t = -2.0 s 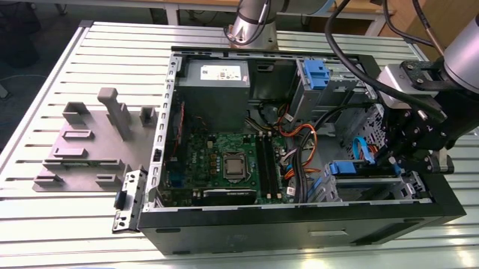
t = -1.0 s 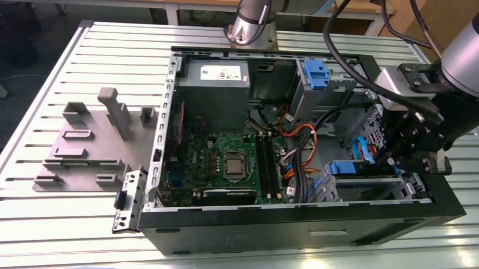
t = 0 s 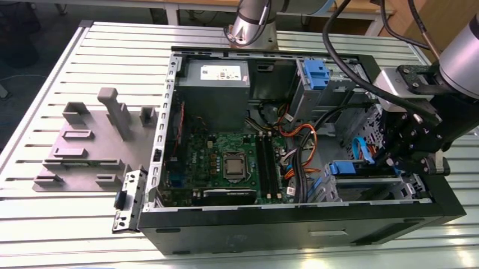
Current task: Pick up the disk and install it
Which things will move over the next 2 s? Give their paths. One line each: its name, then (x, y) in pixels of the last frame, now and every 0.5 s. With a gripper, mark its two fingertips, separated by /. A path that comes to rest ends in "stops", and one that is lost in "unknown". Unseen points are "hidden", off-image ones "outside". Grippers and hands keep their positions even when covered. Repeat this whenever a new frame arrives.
black robot gripper: (373, 160)/(376, 165) (373, 158)/(376, 168) (374, 156)/(379, 168) (377, 151)/(383, 164) (382, 145)/(388, 158)

